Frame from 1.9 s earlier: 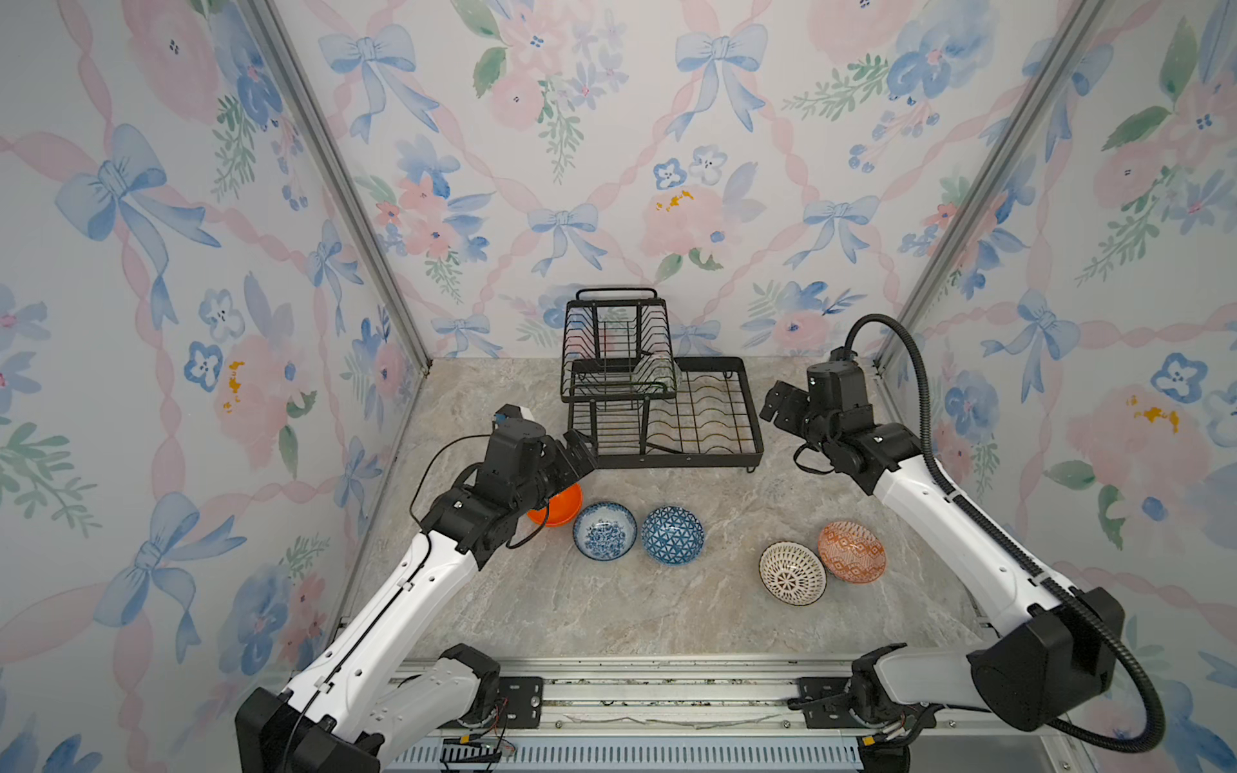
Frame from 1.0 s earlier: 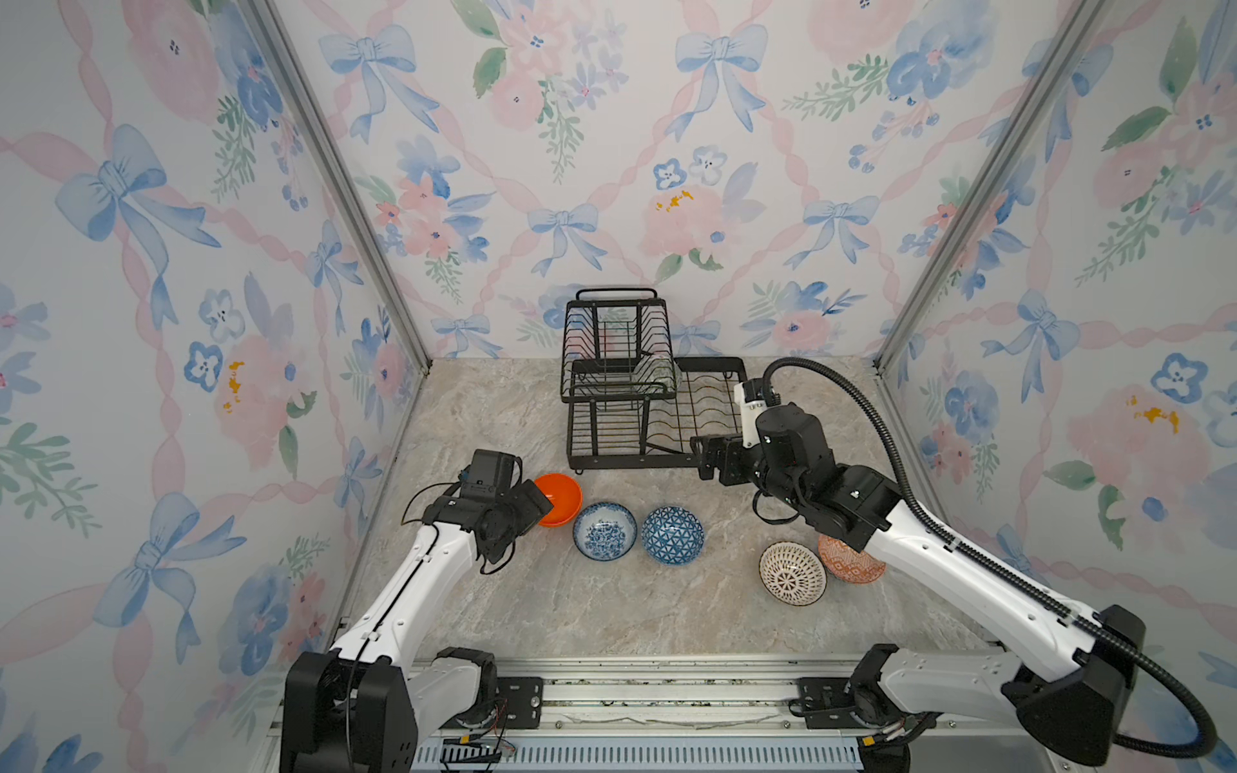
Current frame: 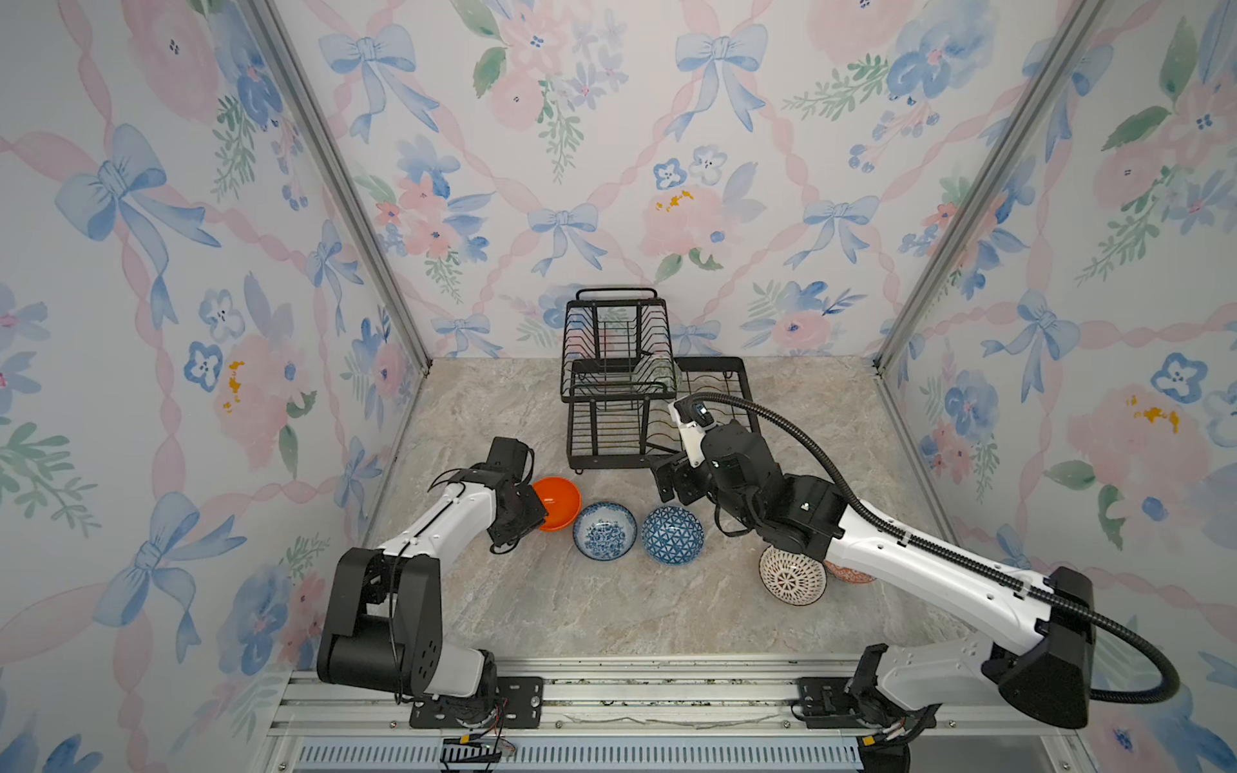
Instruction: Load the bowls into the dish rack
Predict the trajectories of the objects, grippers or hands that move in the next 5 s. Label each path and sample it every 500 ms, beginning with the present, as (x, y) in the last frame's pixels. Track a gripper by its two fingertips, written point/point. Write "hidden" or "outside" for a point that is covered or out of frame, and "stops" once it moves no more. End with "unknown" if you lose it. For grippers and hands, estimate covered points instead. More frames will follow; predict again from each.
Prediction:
plain orange bowl: (553, 502) (555, 502) (547, 477) (519, 405) (544, 334) (618, 304) (656, 300) (663, 308) stops
robot's left gripper: (523, 534)/(537, 524) (529, 521)/(532, 519) (523, 497)/(524, 496) (484, 427)/(485, 425) (522, 345)/(523, 344) (592, 313)/(594, 312) (632, 306)/(634, 306) (639, 323)/(640, 323) (636, 319)/(637, 319) (640, 324)/(641, 323) (638, 325)/(649, 322)
robot's right gripper: (647, 459)/(695, 433) (642, 456)/(690, 431) (658, 433)/(707, 419) (663, 389)/(709, 386) (660, 288)/(698, 312) (673, 240)/(696, 284) (676, 243)/(689, 296) (678, 249)/(682, 293) (678, 259)/(677, 284) (674, 268)/(673, 275) (678, 272)/(677, 276)

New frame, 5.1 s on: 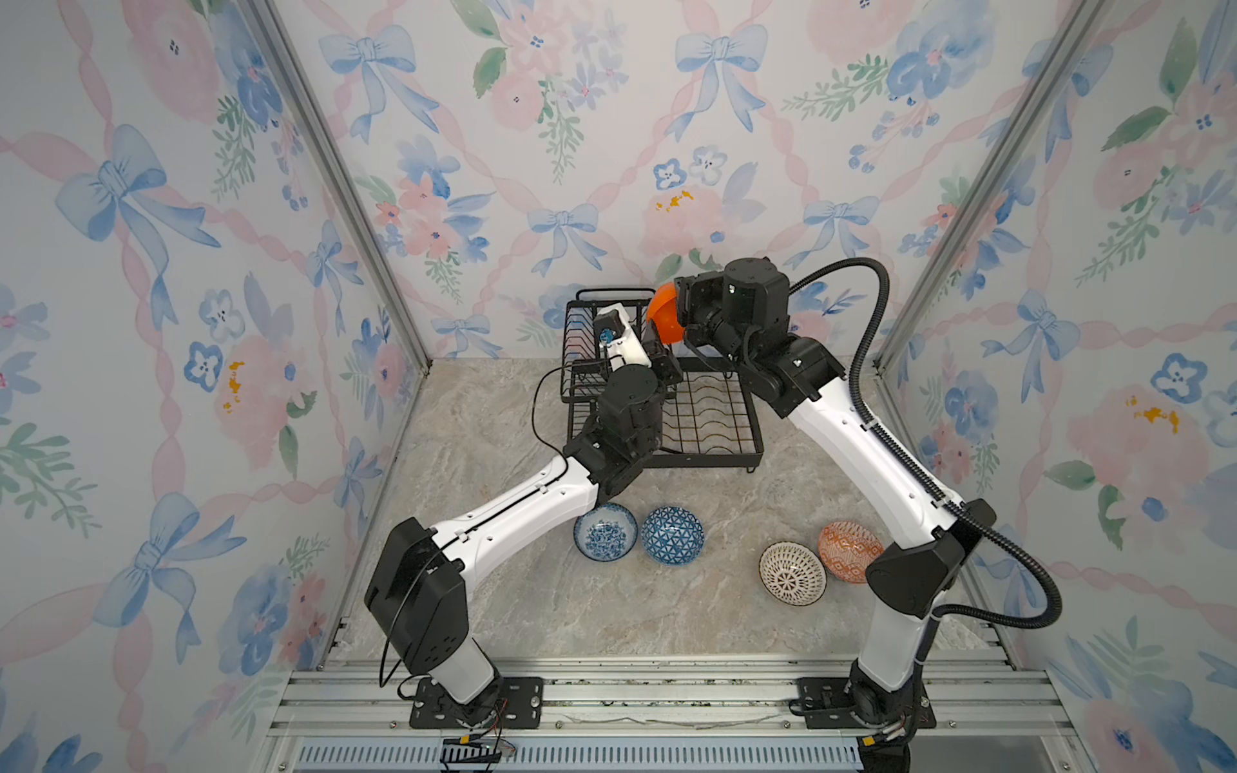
plain orange bowl: (673, 313) (705, 332) (740, 375) (722, 377) (705, 379) (688, 381) (674, 383) (659, 384) (651, 385) stops
robot's left gripper: (636, 326)/(653, 321) (596, 340)/(652, 321) (580, 373)/(636, 356) (591, 384)/(644, 370) (611, 371)/(665, 363) (624, 377)/(677, 375) (622, 388)/(674, 385) (615, 396)/(667, 391) stops
robot's right gripper: (679, 278)/(679, 282) (711, 300)/(712, 303) (746, 343)/(747, 346) (749, 357)/(750, 360) (704, 371)/(705, 373) (686, 355)/(686, 358) (674, 362)/(675, 365) (657, 367)/(657, 369) (648, 367)/(649, 369) stops

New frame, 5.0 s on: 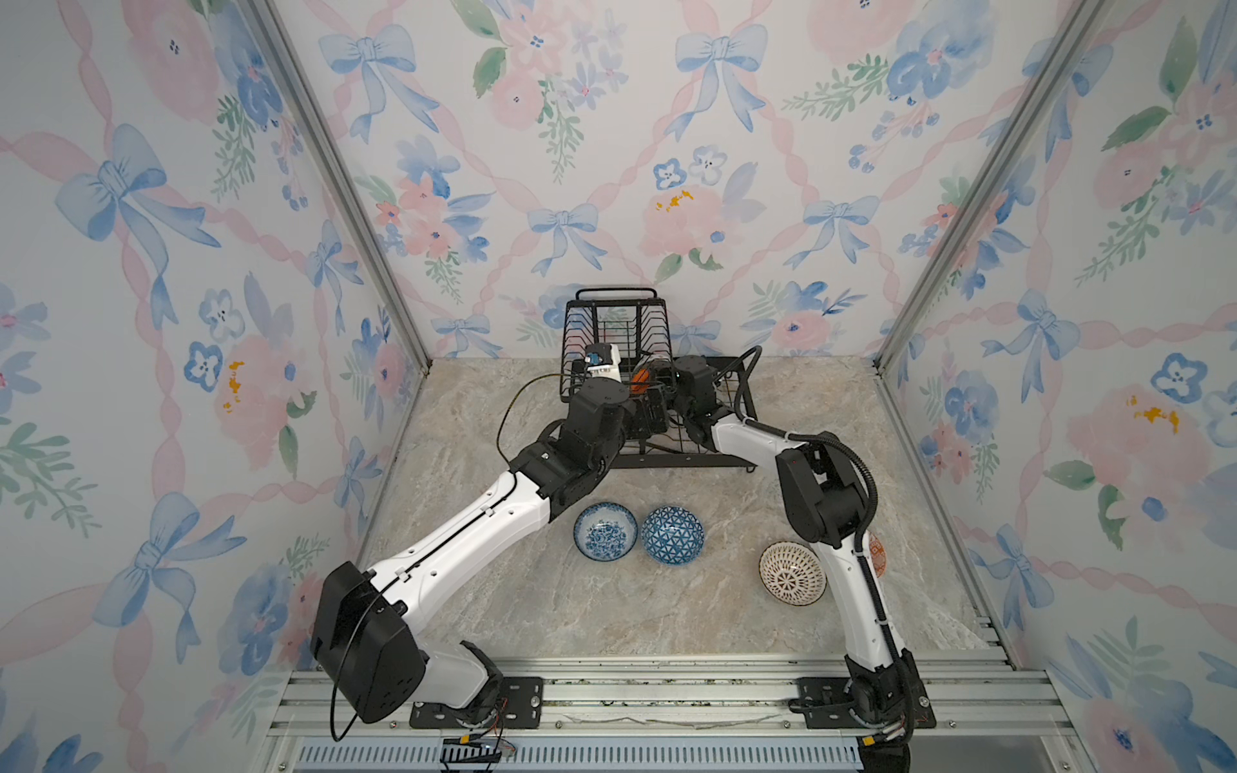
robot's right gripper: (647, 367)/(647, 369) (650, 369)/(649, 371) (653, 374)/(653, 376) (654, 374)/(653, 376) (655, 375)/(654, 379) (656, 377)/(655, 382) (657, 380)/(657, 386) (659, 381)/(658, 388) (661, 382)/(660, 392) (664, 381)/(663, 394) (674, 380)/(672, 394)

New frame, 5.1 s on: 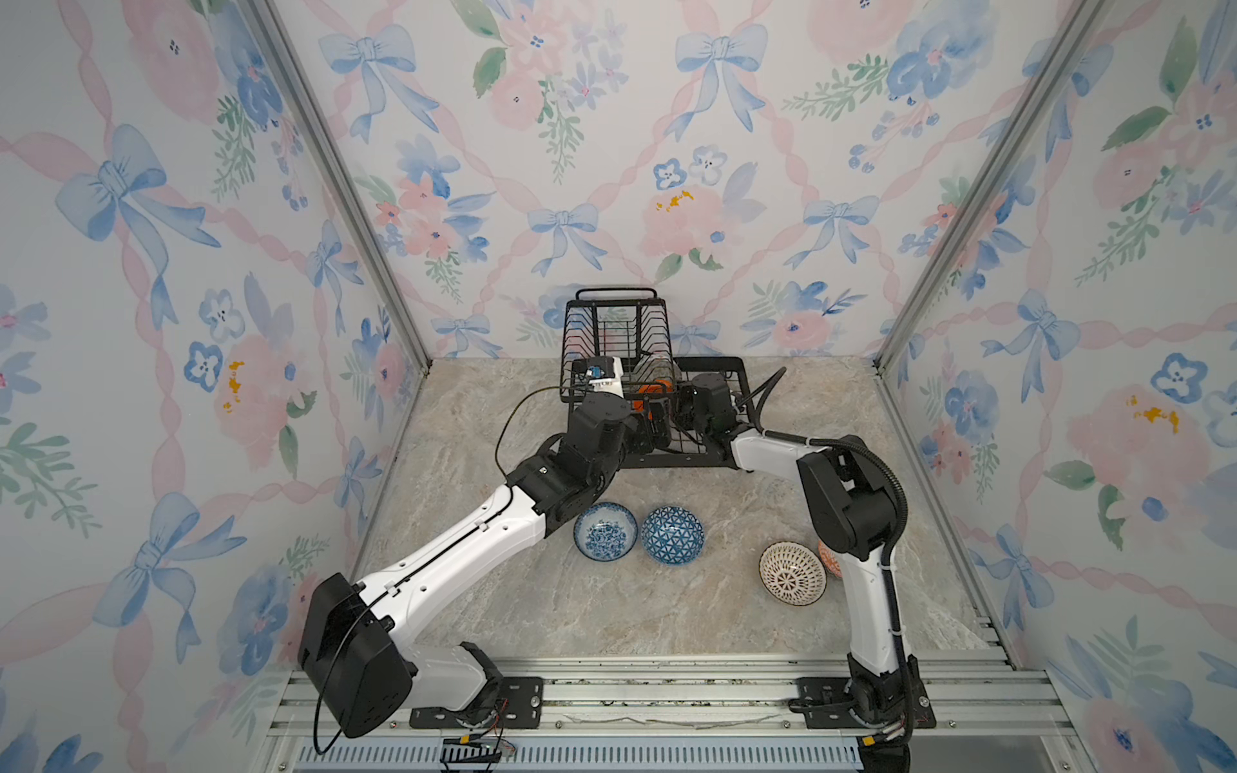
robot's left gripper: (614, 407)/(667, 403) (616, 407)/(668, 404) (619, 409)/(671, 406) (619, 410)/(672, 407) (595, 428)/(647, 418) (575, 477)/(618, 454) (570, 522)/(611, 497) (554, 556)/(597, 533) (561, 552)/(599, 532) (571, 542)/(600, 529) (575, 541)/(591, 535)
robot's right gripper: (675, 381)/(674, 395) (687, 383)/(686, 400) (705, 382)/(703, 405) (707, 377)/(708, 416) (711, 373)/(725, 410) (715, 372)/(748, 401) (727, 387)/(776, 402) (707, 422)/(761, 413) (714, 429)/(768, 415) (720, 431)/(775, 422) (718, 438)/(773, 429)

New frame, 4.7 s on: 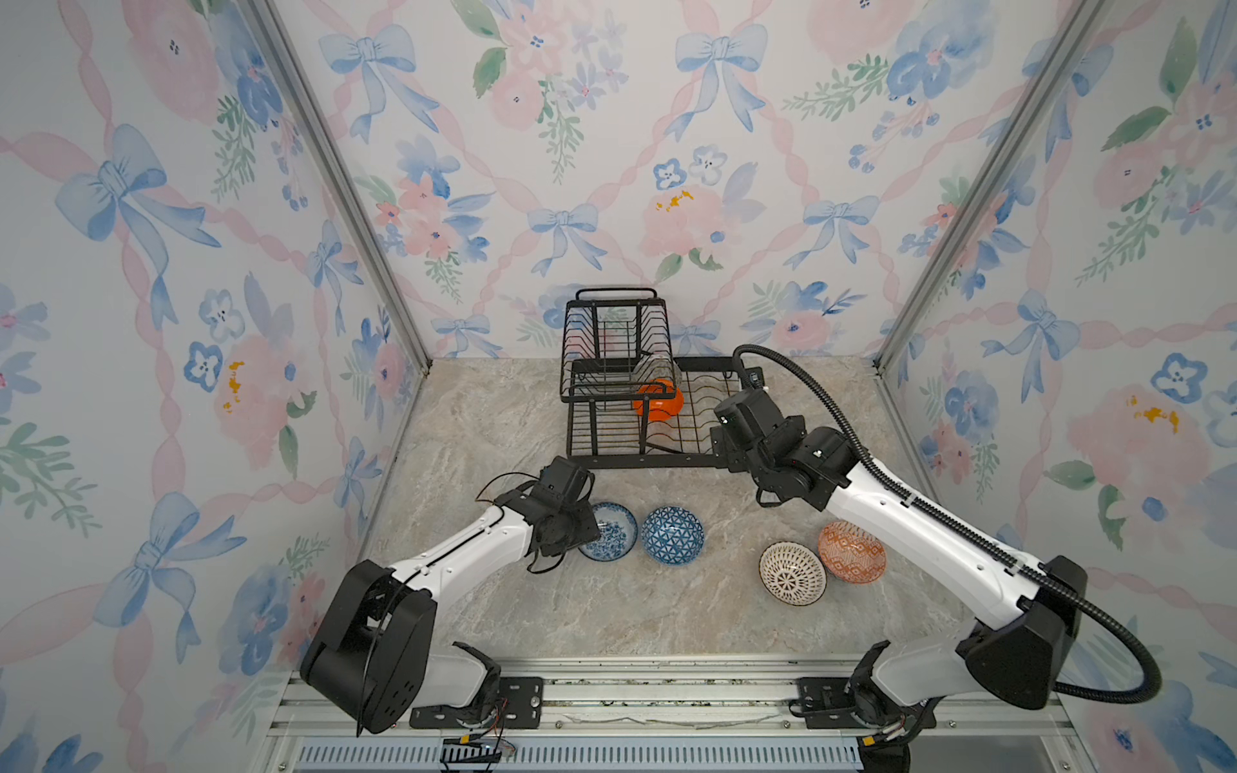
blue and white floral bowl: (605, 530) (607, 530) (601, 522) (578, 473) (556, 423) (547, 367) (588, 344) (620, 331) (644, 326) (654, 322) (657, 321)
robot's left gripper: (572, 540)/(596, 530) (579, 541)/(587, 538) (576, 535)/(578, 534) (560, 507)/(562, 507) (530, 435)/(532, 434) (522, 380)/(524, 379) (559, 341)/(560, 340) (595, 332)/(596, 331) (620, 330)/(622, 329) (631, 328)/(633, 328) (635, 329)/(637, 328)
robot's right gripper: (722, 435)/(778, 427) (718, 440)/(772, 432) (710, 442)/(764, 436) (706, 438)/(760, 436) (707, 410)/(763, 413) (716, 366)/(766, 384) (691, 293)/(726, 330) (671, 263)/(684, 316) (662, 255)/(662, 314) (674, 264)/(670, 298) (675, 276)/(673, 296)

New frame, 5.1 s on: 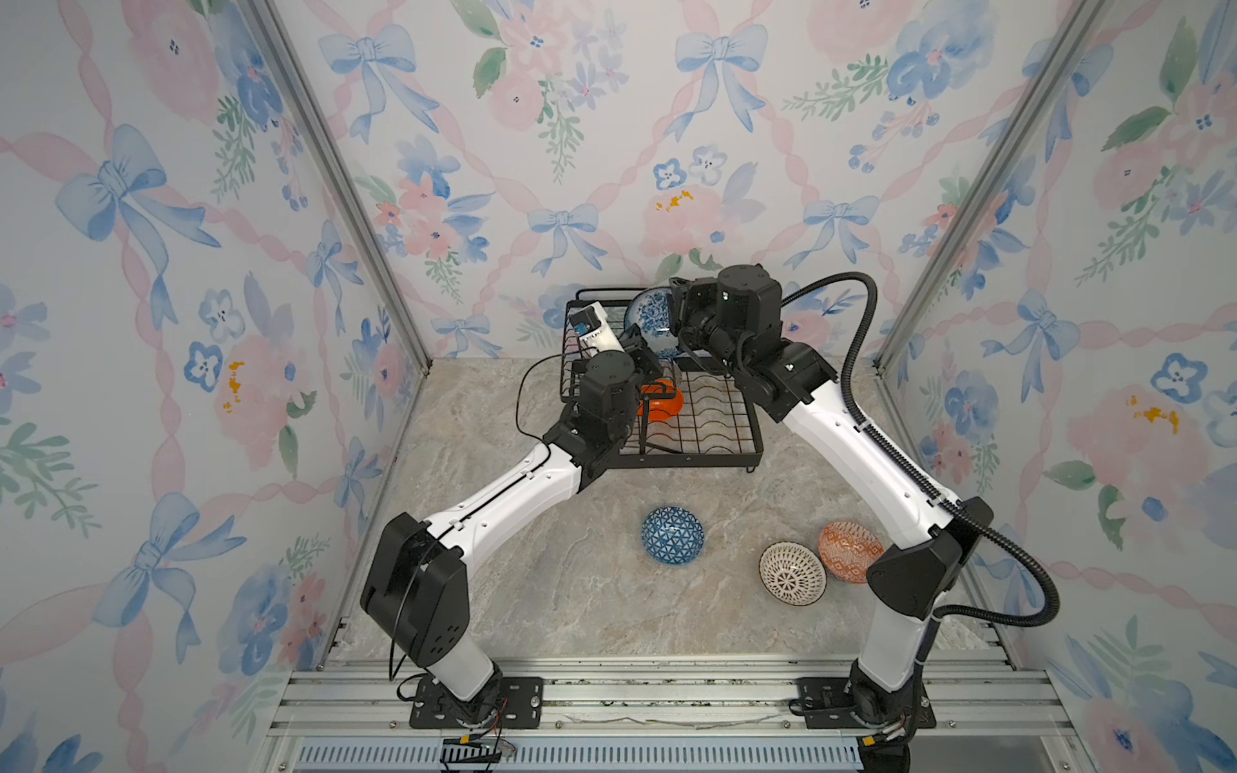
blue and white floral bowl: (657, 321) (657, 323) (673, 332) (709, 340) (756, 344) (758, 353) (738, 369) (703, 388) (680, 406) (664, 415) (657, 417)
robot's left gripper: (634, 328)/(636, 328) (635, 331)/(636, 330) (640, 334)/(654, 329) (622, 342)/(661, 329) (628, 360)/(678, 348) (675, 341)/(731, 340) (686, 355)/(742, 367) (657, 385)/(712, 401) (634, 401)/(688, 415) (627, 405)/(681, 415) (623, 404)/(677, 414)
robot's right gripper: (674, 278)/(672, 293) (670, 283)/(668, 289) (682, 302)/(681, 305) (714, 306)/(714, 308) (760, 314)/(760, 317) (759, 330)/(760, 332) (735, 342)/(736, 344) (699, 374)/(699, 376) (677, 391)/(678, 392) (662, 392)/(663, 393) (653, 393)/(653, 395)

